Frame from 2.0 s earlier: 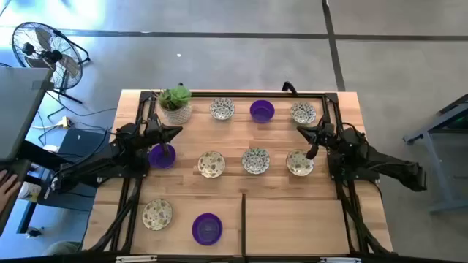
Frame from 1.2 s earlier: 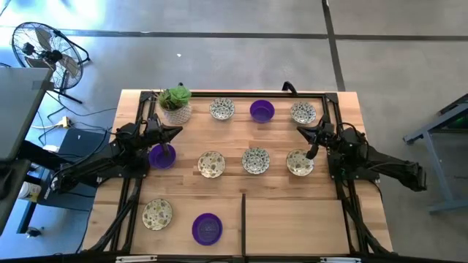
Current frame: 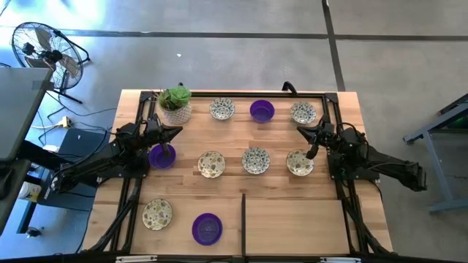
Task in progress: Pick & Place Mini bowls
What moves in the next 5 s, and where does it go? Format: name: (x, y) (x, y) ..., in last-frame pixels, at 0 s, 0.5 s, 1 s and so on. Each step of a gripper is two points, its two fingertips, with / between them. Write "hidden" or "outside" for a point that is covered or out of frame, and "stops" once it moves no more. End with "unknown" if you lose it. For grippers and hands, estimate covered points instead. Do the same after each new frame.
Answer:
robot's right gripper: (297, 128)/(297, 128) (297, 128)/(297, 128) (297, 128)/(297, 128) (298, 126)/(298, 126) (312, 116)/(312, 116) (291, 112)/(291, 112) (285, 120)/(285, 120) (268, 148)/(270, 144) (263, 172)/(263, 165) stops

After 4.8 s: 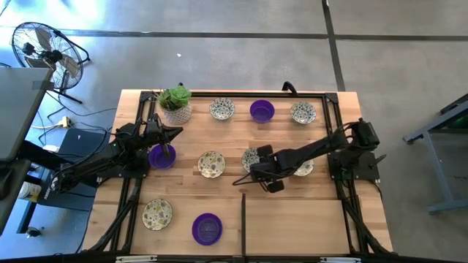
blue-green patterned shallow bowl: (256, 161) (260, 158) (264, 161) (271, 186) (273, 205) (269, 215) (268, 220) (267, 223) stops
robot's right gripper: (265, 173)/(263, 166) (260, 170)/(260, 170) (265, 172)/(265, 171) (274, 199)/(274, 198) (278, 222)/(278, 221) (274, 233)/(273, 232) (273, 237)/(273, 237) (273, 239)/(272, 237) (269, 243)/(268, 236) (266, 234)/(266, 228) (257, 211)/(257, 211)

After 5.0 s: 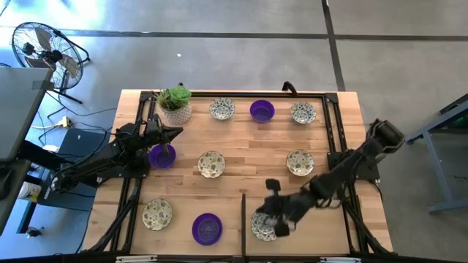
robot's left gripper: (183, 129)/(183, 129) (183, 130)/(183, 130) (184, 131)/(184, 131) (181, 124)/(181, 124) (184, 137)/(184, 137) (187, 142)/(187, 142) (186, 137)/(186, 137) (193, 136)/(195, 139) (203, 146)/(205, 154) (205, 153)/(208, 159) (211, 154)/(211, 155)
robot's right gripper: (257, 211)/(257, 211) (264, 173)/(264, 173) (267, 144)/(267, 144) (269, 128)/(269, 128) (269, 135)/(269, 135) stops

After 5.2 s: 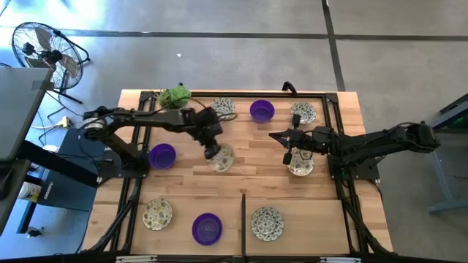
cream floral shallow bowl: (220, 158) (239, 159) (250, 159) (250, 159) (250, 159) (250, 159) (250, 159) (255, 158) (260, 157) (274, 170) (301, 199)
robot's left gripper: (221, 148)/(221, 149) (243, 148)/(244, 149) (246, 150)/(246, 150) (237, 145)/(239, 150) (228, 140)/(228, 141) (221, 134)/(221, 134) (219, 136)/(219, 136) stops
robot's right gripper: (269, 134)/(269, 134) (269, 134)/(269, 134) (269, 134)/(269, 134) (269, 134)/(269, 134) (266, 140)/(266, 140) (263, 167)/(264, 162) (261, 170)/(258, 162) (261, 170)/(258, 164) (259, 170)/(258, 169) (276, 184)/(276, 183) (302, 216)/(302, 215)

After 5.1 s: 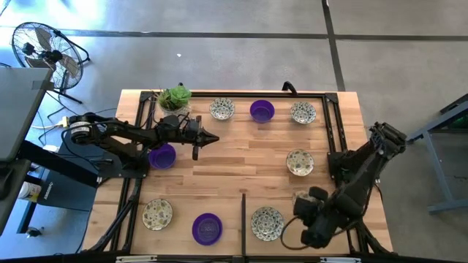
blue-green patterned shallow bowl: (267, 224) (267, 224) (267, 224) (267, 224) (267, 224) (266, 226) (264, 230) (264, 234) (263, 237) (263, 238) (263, 233)
cream floral shallow bowl: (306, 205) (304, 215) (303, 218) (301, 221) stops
robot's right gripper: (302, 220)/(302, 219) (299, 230)/(299, 229) (296, 230)/(296, 229) (296, 238)/(297, 234) (290, 235)/(292, 228) (274, 208)/(276, 200) (272, 211)/(273, 202) (266, 216)/(267, 208) (264, 221)/(265, 215) (263, 226)/(264, 220) (262, 219)/(262, 218)

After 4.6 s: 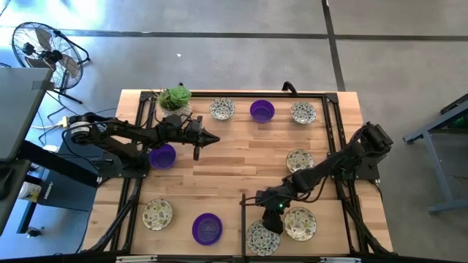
blue-green patterned shallow bowl: (263, 238) (262, 232) (261, 226) (261, 223) stops
robot's right gripper: (263, 225)/(263, 220) (262, 216)/(262, 215) (264, 211)/(264, 210) (266, 210)/(267, 205) (312, 209)/(312, 208) (315, 217)/(316, 217) (310, 216)/(310, 216) (315, 215)/(315, 214) (299, 190)/(299, 190) (271, 141)/(271, 141) (275, 112)/(281, 110)

